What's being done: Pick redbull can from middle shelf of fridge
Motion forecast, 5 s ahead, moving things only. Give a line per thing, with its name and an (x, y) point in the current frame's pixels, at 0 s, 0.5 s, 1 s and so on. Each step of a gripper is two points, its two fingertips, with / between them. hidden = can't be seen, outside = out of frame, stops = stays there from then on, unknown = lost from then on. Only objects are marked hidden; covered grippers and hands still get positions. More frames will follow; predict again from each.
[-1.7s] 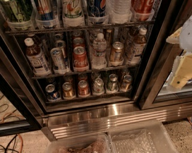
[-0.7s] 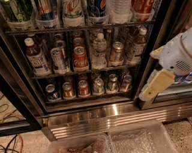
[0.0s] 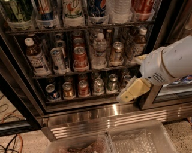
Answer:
robot gripper: (118, 100)/(135, 59) (113, 100)/(131, 58) (109, 100)/(126, 56) (97, 109)/(120, 69) (81, 109)/(108, 73) (70, 106)/(100, 73) (64, 105)/(95, 72) (56, 102)/(87, 72) (48, 97)/(81, 71) (42, 93)/(77, 70) (40, 92)/(76, 69)

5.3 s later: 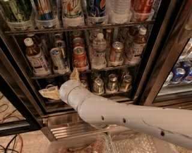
silver Red Bull can: (59, 59) (59, 59) (59, 59) (59, 59) (59, 59) (59, 59) (59, 59) (57, 59) (56, 59) (57, 58) (55, 54)
silver Red Bull can: (62, 52) (62, 52) (62, 52) (62, 52) (62, 52) (62, 52) (61, 52) (58, 51) (57, 51) (57, 51) hidden
robot gripper: (39, 91)/(75, 68) (43, 86)/(75, 66) (46, 80)/(74, 65) (49, 74)/(74, 63) (49, 69)/(72, 59) (48, 65)/(69, 57) (49, 64)/(68, 56) (50, 64)/(65, 57) (49, 64)/(63, 57) (50, 63)/(64, 56) (48, 60)/(62, 52)

